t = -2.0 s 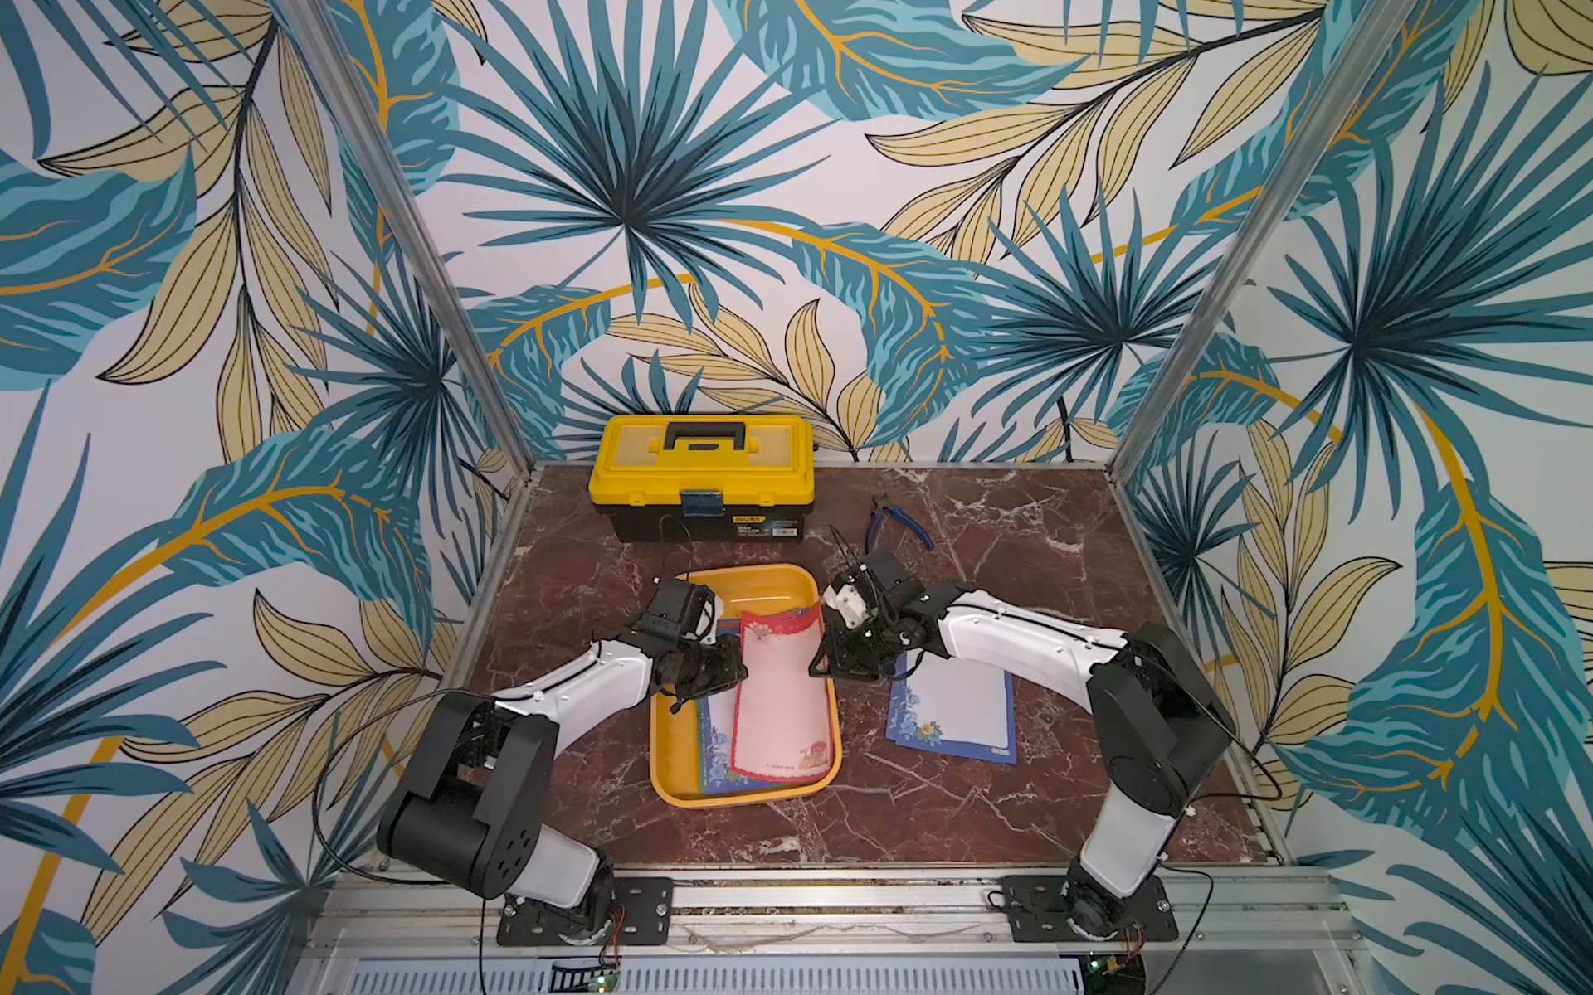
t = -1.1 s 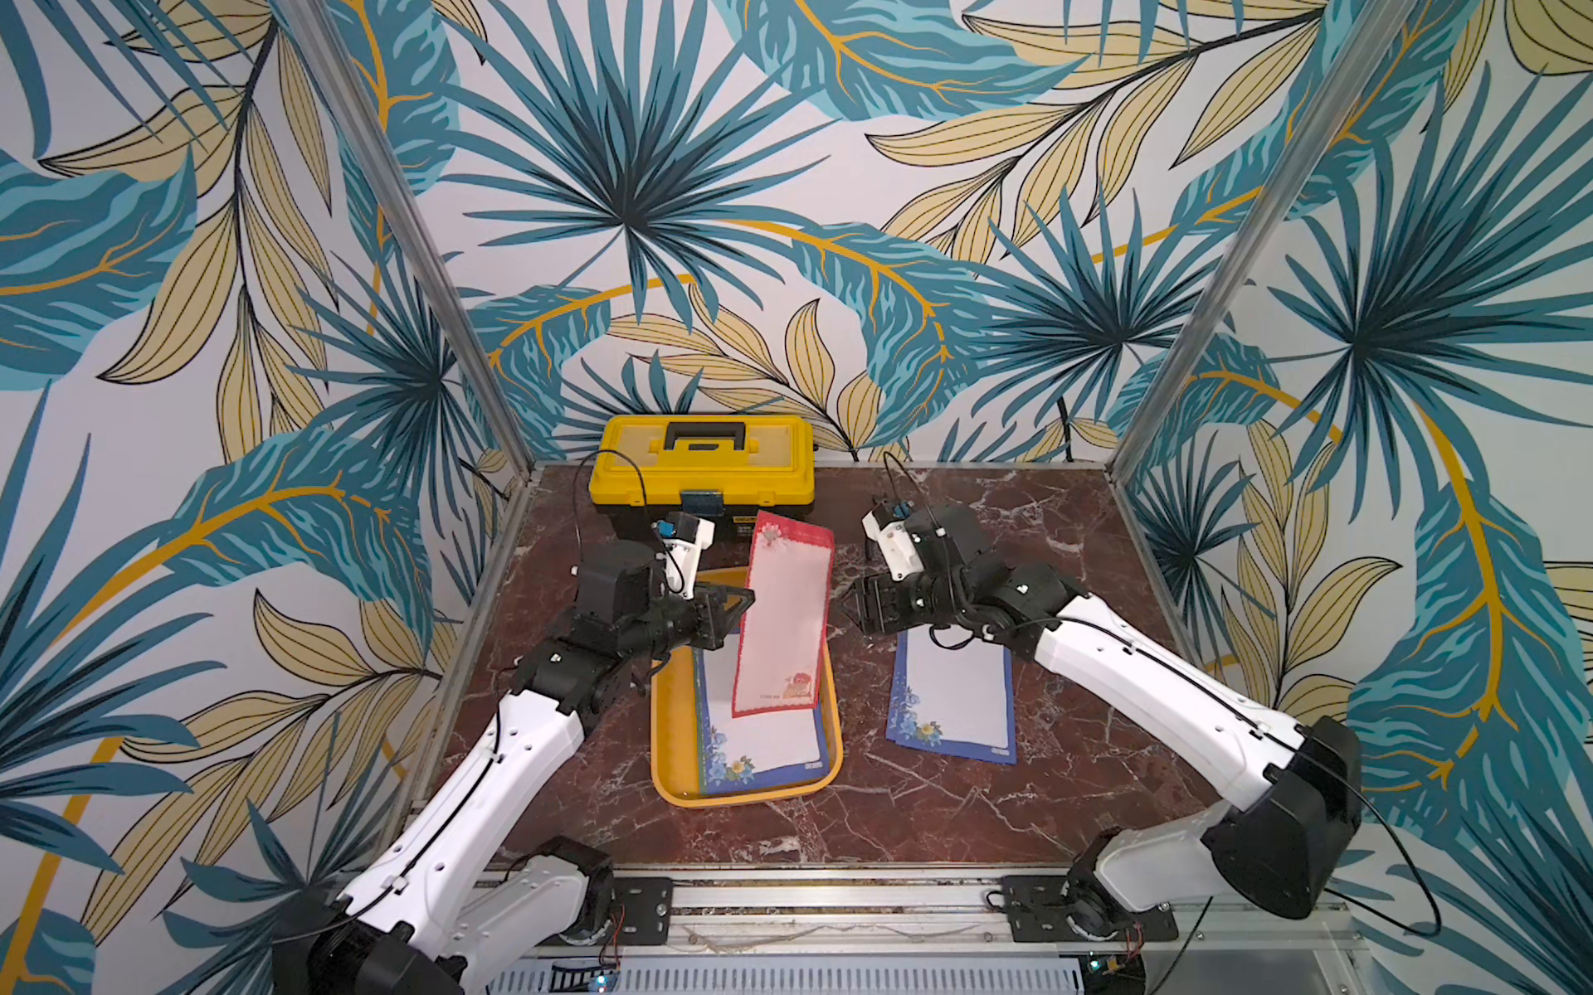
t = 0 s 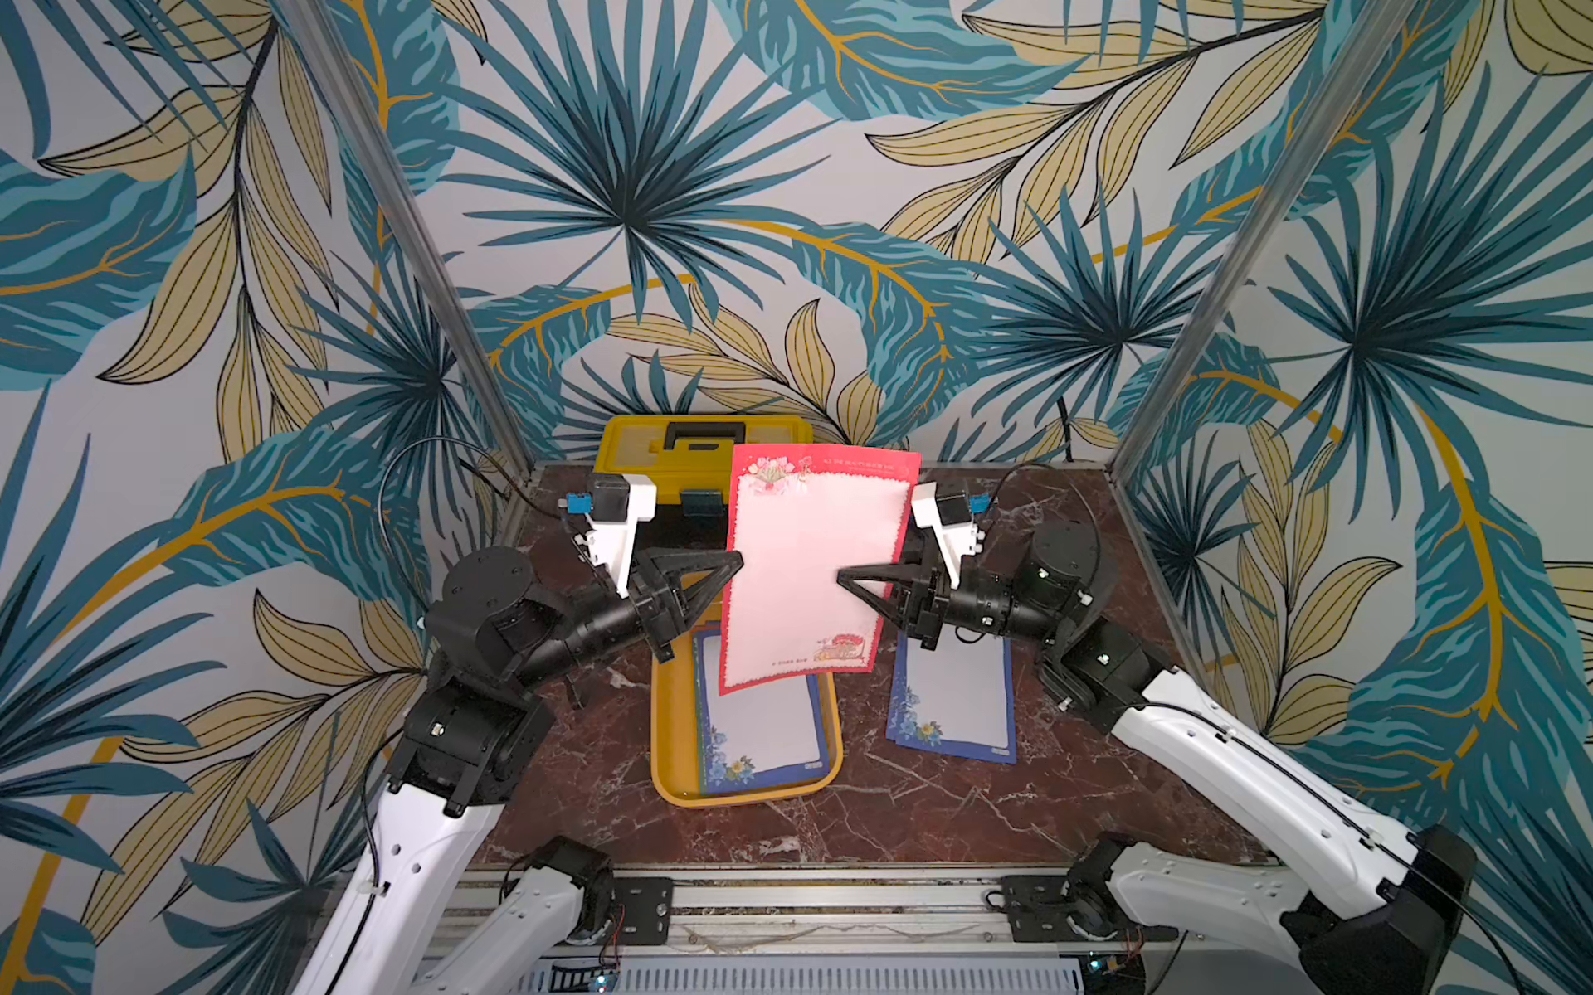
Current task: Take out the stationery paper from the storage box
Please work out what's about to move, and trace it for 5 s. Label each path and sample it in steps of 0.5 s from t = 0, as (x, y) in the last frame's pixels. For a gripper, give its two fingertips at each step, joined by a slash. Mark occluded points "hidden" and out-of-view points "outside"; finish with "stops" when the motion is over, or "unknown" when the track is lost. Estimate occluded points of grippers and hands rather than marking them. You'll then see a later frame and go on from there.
red-bordered stationery sheet: (816, 562) (821, 565) (875, 605) (920, 639) (928, 650) (943, 662) (952, 673) (956, 685) (959, 696) stops
robot's left gripper: (739, 556)/(739, 556) (729, 547)/(750, 565) (723, 546)/(757, 562) (727, 570)/(763, 572) (724, 600)/(760, 598) (726, 606)/(762, 602) (728, 609)/(763, 605) (730, 615)/(765, 610) (725, 628)/(758, 622) (708, 650)/(743, 645) (706, 666)/(743, 662)
robot's right gripper: (839, 574)/(843, 562) (849, 572)/(849, 572) (900, 616)/(900, 616) (934, 634)/(934, 634) (942, 638)/(942, 638) (958, 647)/(958, 647) (970, 663)/(970, 663) (978, 672)/(981, 672) (986, 658)/(1037, 670) (953, 627)/(997, 630) (870, 639)/(905, 636)

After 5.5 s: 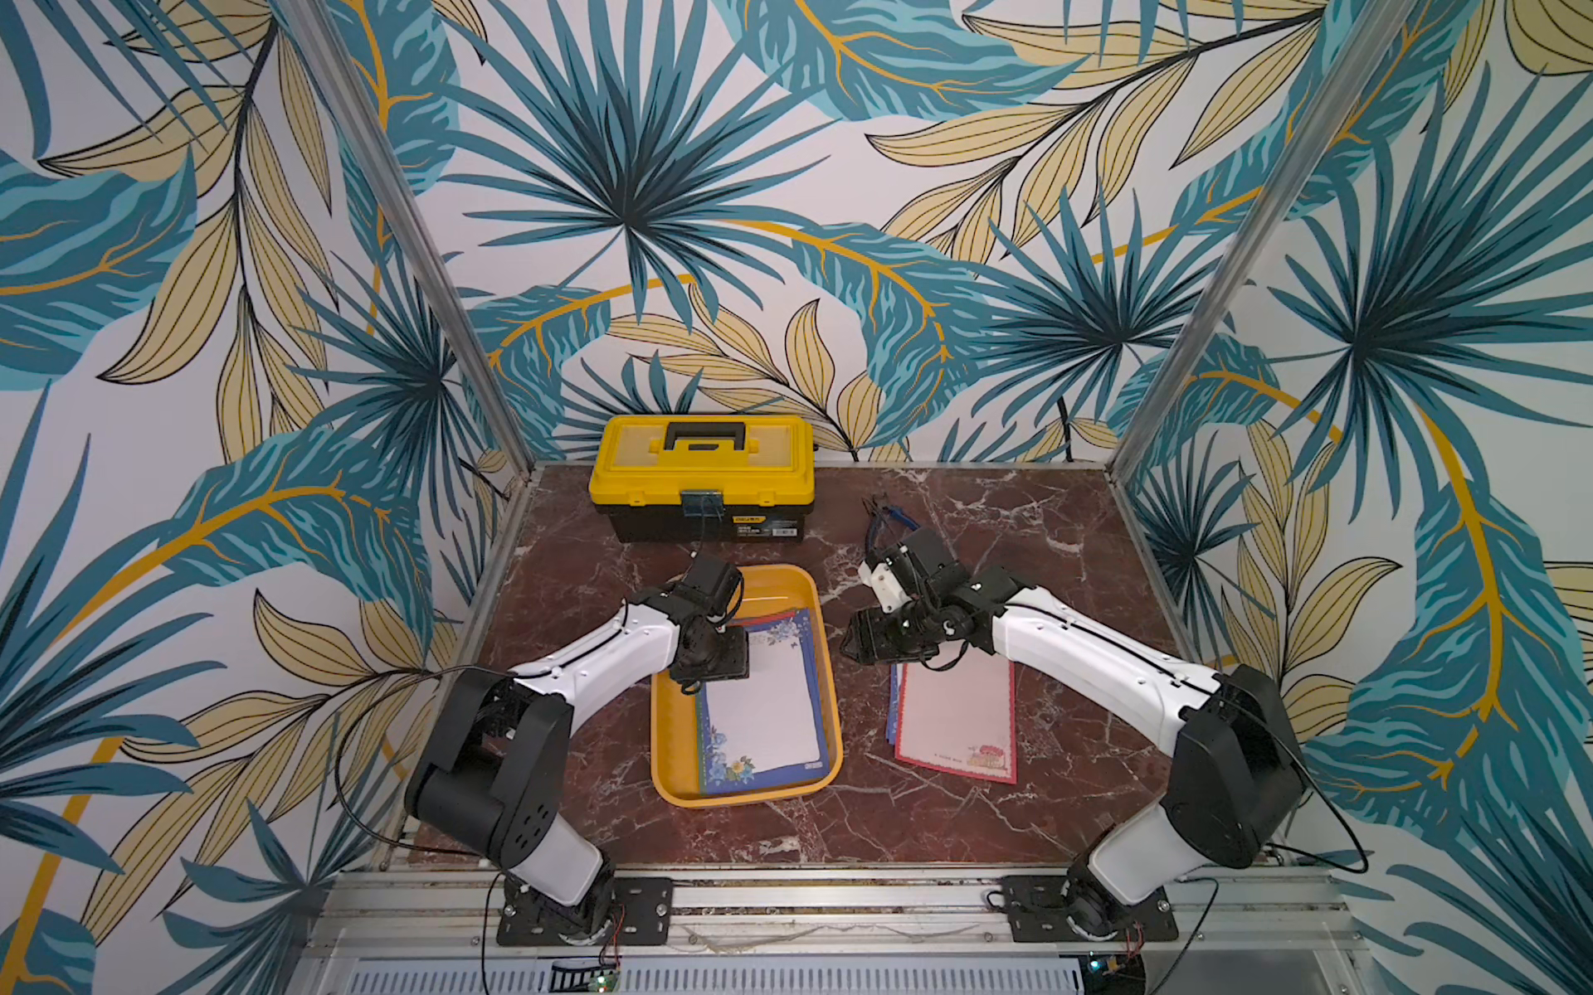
robot's left gripper: (710, 670)/(745, 667) (701, 675)/(739, 672) (700, 684)/(738, 682) (704, 683)/(733, 681) (712, 678)/(733, 674) (728, 670)/(739, 667) (747, 673)/(752, 671) (751, 671)/(757, 669) (752, 669)/(757, 667) (750, 672)/(764, 668) (733, 683)/(763, 672)
robot's right gripper: (842, 651)/(875, 649) (835, 657)/(869, 655) (832, 655)/(865, 652) (825, 657)/(858, 656) (818, 659)/(850, 659) (816, 658)/(847, 658) (814, 658)/(845, 658) (819, 661)/(837, 662) (818, 668)/(830, 669) stops

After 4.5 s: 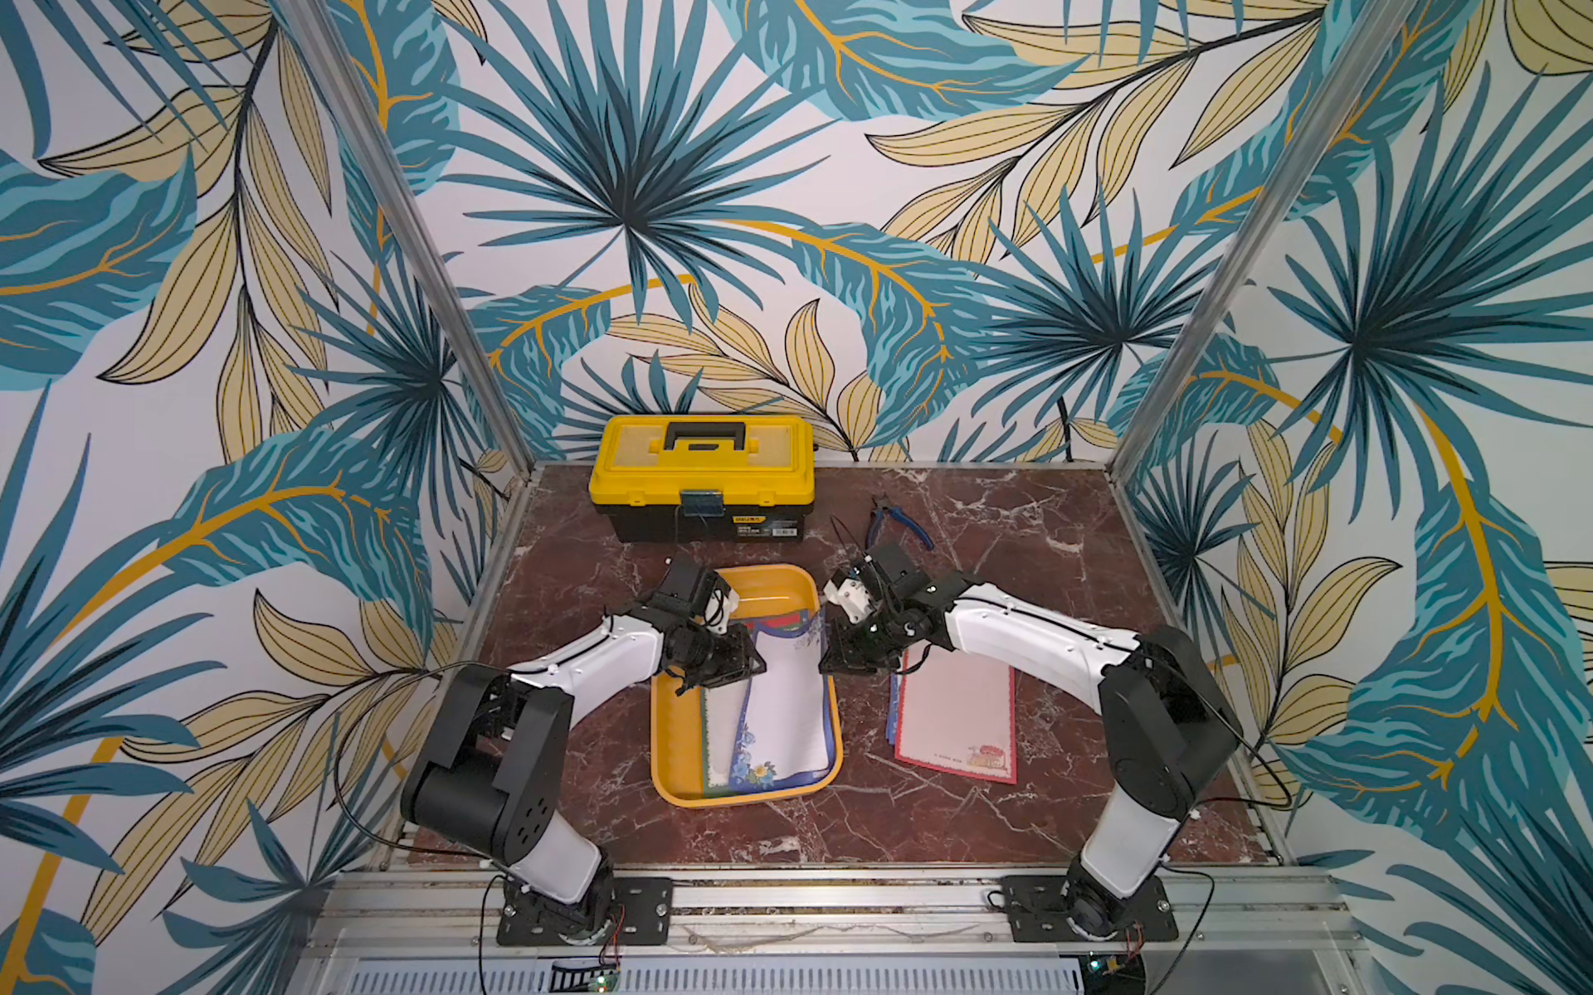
blue-bordered stationery sheet: (784, 701) (779, 701) (779, 696) (809, 659) (904, 684) (933, 685) (949, 684) (923, 676) (933, 686) (946, 694) (953, 701)
robot's left gripper: (750, 672)/(764, 668) (733, 683)/(763, 672) (732, 681)/(766, 669) (716, 625)/(754, 620) (721, 595)/(760, 594) (728, 599)/(765, 598) (727, 595)/(764, 595) (726, 595)/(763, 595) (726, 595)/(763, 595) (729, 601)/(766, 600) (722, 612)/(760, 608)
robot's right gripper: (821, 669)/(821, 669) (821, 671)/(821, 671) (813, 660)/(813, 660) (829, 631)/(829, 631) (943, 649)/(943, 649) (967, 670)/(967, 670) (950, 645)/(950, 645) (949, 644)/(949, 644) (976, 658)/(976, 658) (993, 669)/(993, 669) (992, 659)/(1023, 667)

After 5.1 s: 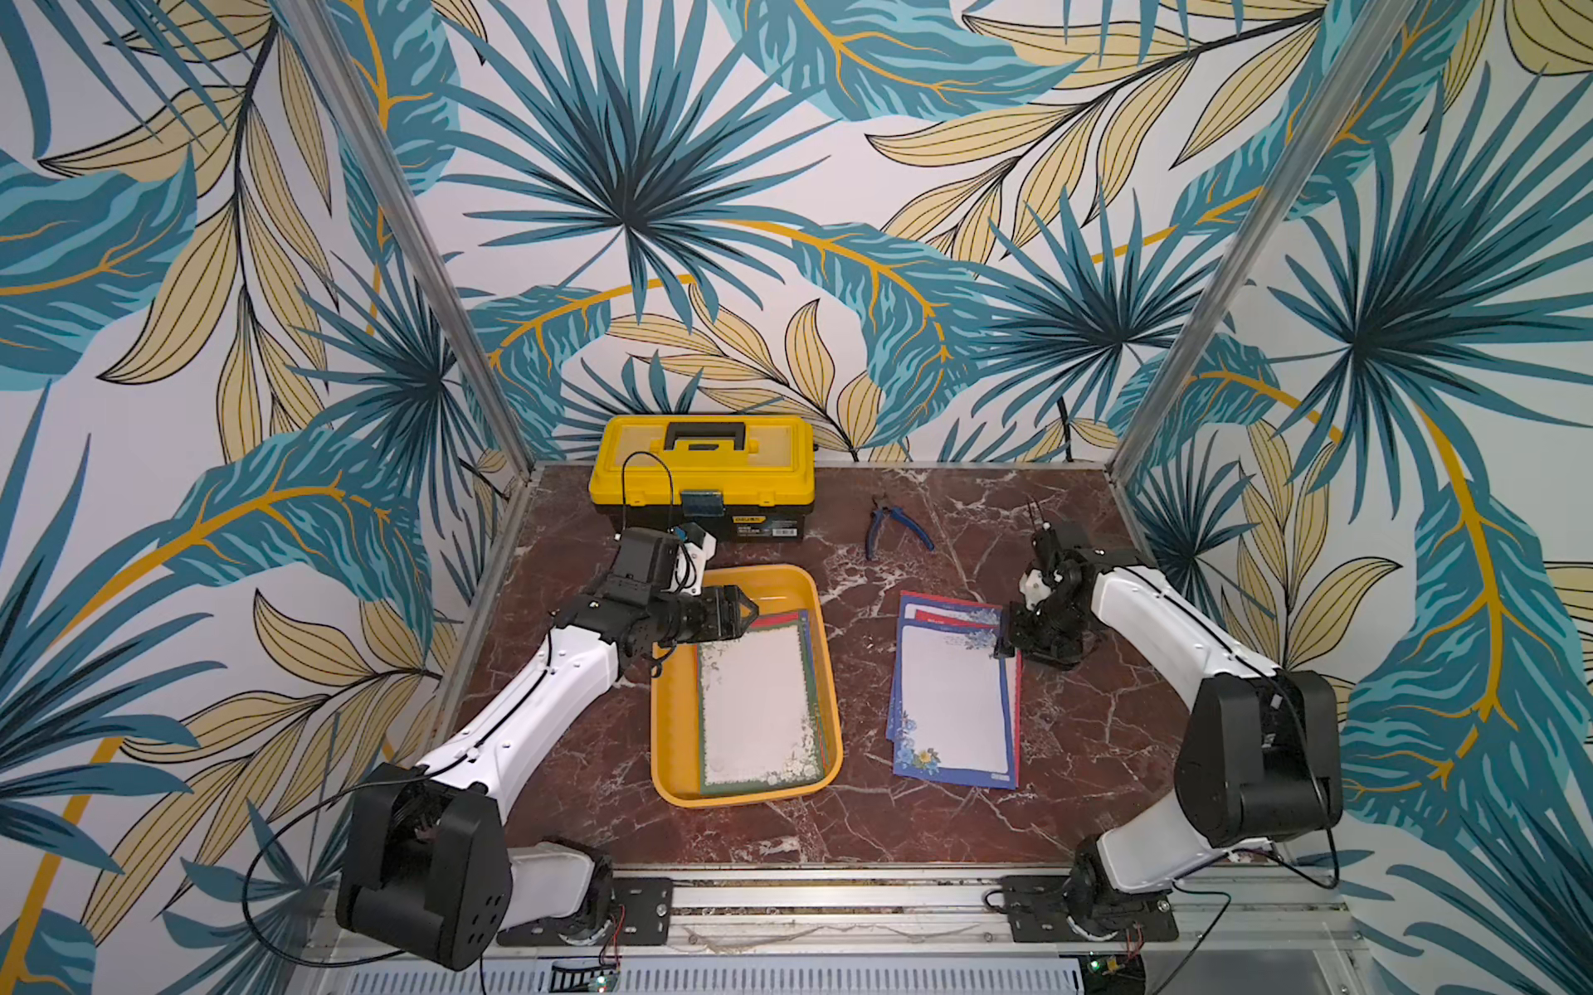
green-bordered stationery sheet: (759, 706) (759, 706) (759, 706) (759, 706) (762, 706) (767, 706) (769, 706) (769, 706) (767, 693) (775, 630) (792, 595)
robot's left gripper: (717, 616)/(756, 611) (701, 644)/(739, 638) (697, 666)/(734, 660) (698, 669)/(734, 664) (706, 667)/(736, 661) (723, 666)/(743, 661) (730, 669)/(741, 666) (732, 672)/(737, 670) (730, 654)/(731, 653) (738, 601)/(739, 601) (737, 602)/(737, 603)
robot's right gripper: (997, 655)/(1030, 663) (920, 640)/(951, 640) (832, 670)/(858, 670) (825, 669)/(850, 669) (818, 671)/(836, 672) (813, 672)/(830, 673) (810, 672)/(826, 673) (809, 674)/(824, 676) (814, 658)/(833, 657) (833, 591)/(871, 577) (844, 594)/(878, 555)

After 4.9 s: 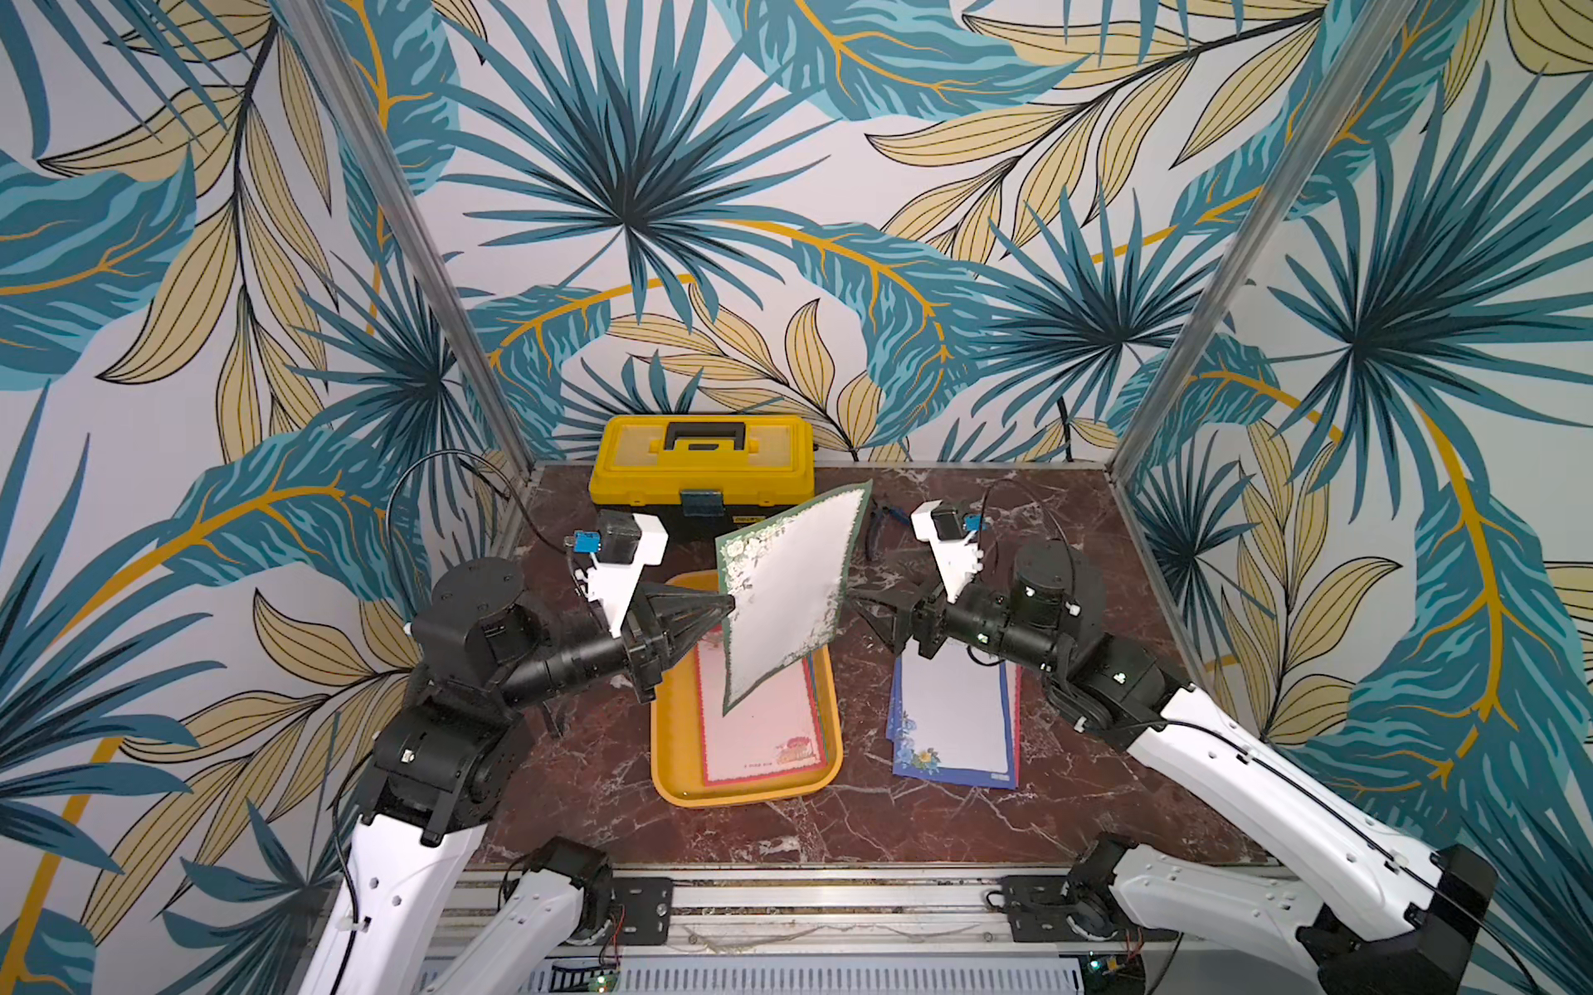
green-bordered stationery sheet: (789, 592) (806, 607) (848, 634) (889, 661) (914, 673) (931, 675) (945, 685) (951, 699) (959, 703) stops
robot's left gripper: (735, 599)/(735, 599) (738, 607)/(738, 608) (732, 584)/(744, 603) (717, 545)/(749, 564) (711, 552)/(745, 565) (714, 561)/(748, 569) (716, 562)/(749, 569) (717, 563)/(750, 569) (716, 563)/(750, 568) (716, 563)/(750, 567) (712, 591)/(747, 589)
robot's right gripper: (847, 593)/(884, 557) (835, 597)/(843, 577) (857, 599)/(857, 599) (917, 647)/(917, 647) (935, 660)/(935, 660) (946, 651)/(946, 651) (961, 659)/(961, 659) (980, 680)/(981, 681) (982, 673)/(1007, 680) (992, 664)/(1031, 673) (961, 635)/(1000, 640)

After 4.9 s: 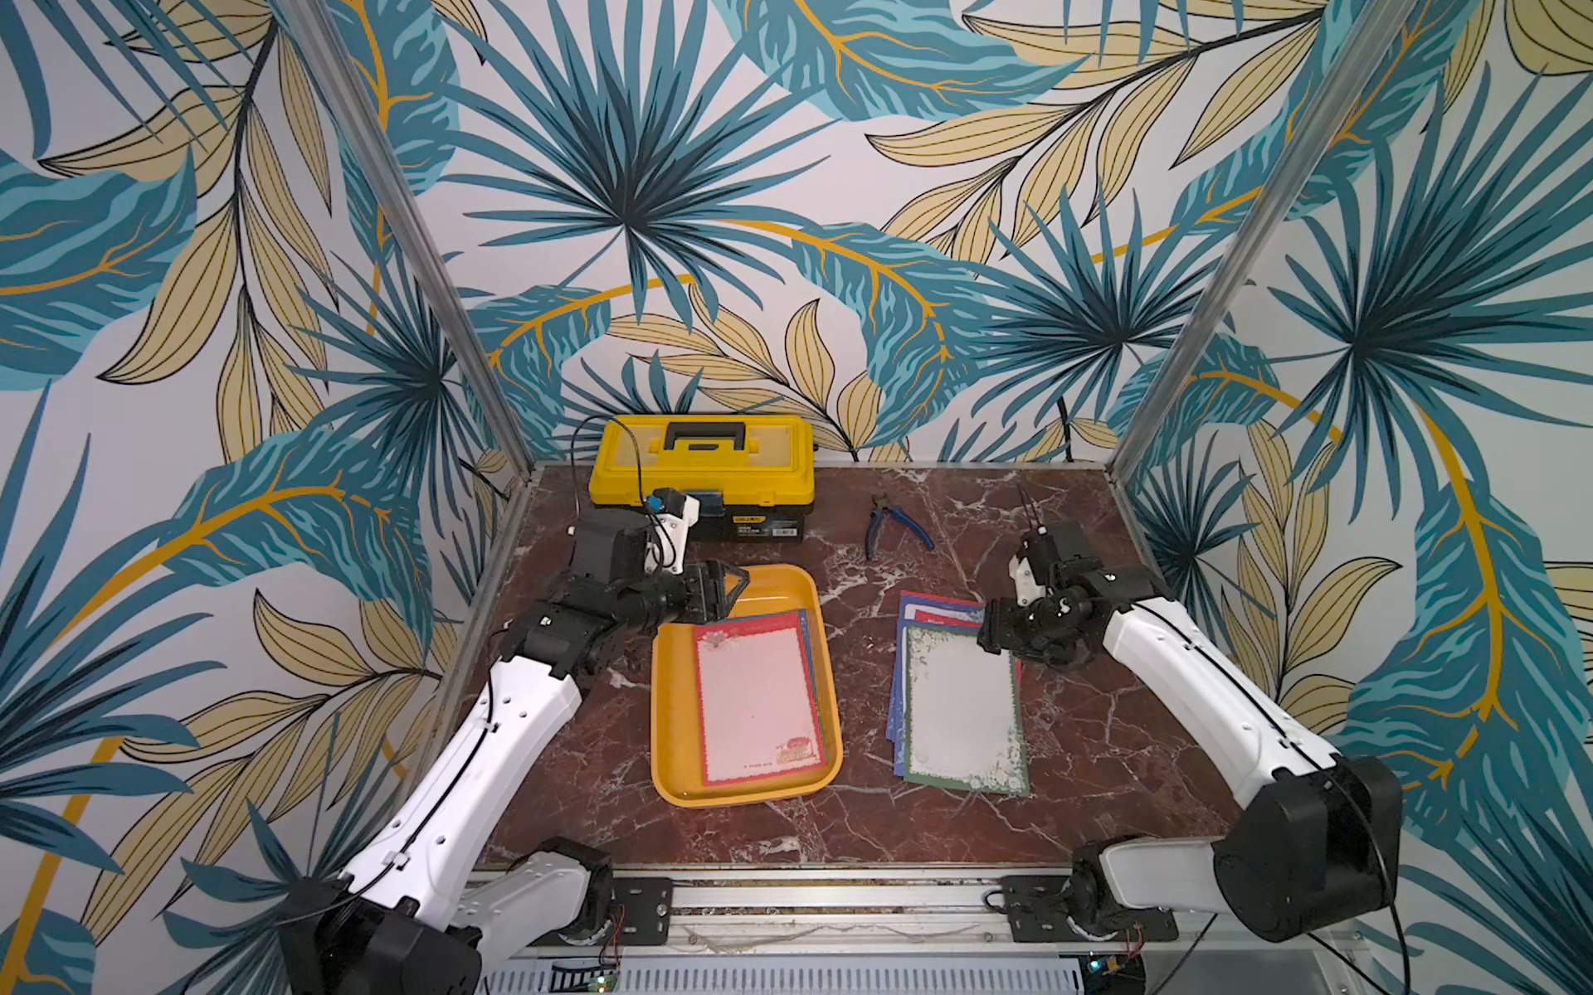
robot's left gripper: (714, 578)/(748, 578) (695, 648)/(733, 641) (693, 668)/(731, 660) (698, 682)/(734, 674) (697, 684)/(734, 676) (702, 687)/(731, 680) (711, 684)/(730, 680) (726, 674)/(732, 672) (727, 670)/(750, 664) stops
robot's right gripper: (980, 640)/(1020, 648) (889, 647)/(925, 646) (841, 661)/(873, 657) (832, 662)/(863, 659) (831, 662)/(863, 659) (830, 664)/(861, 660) stops

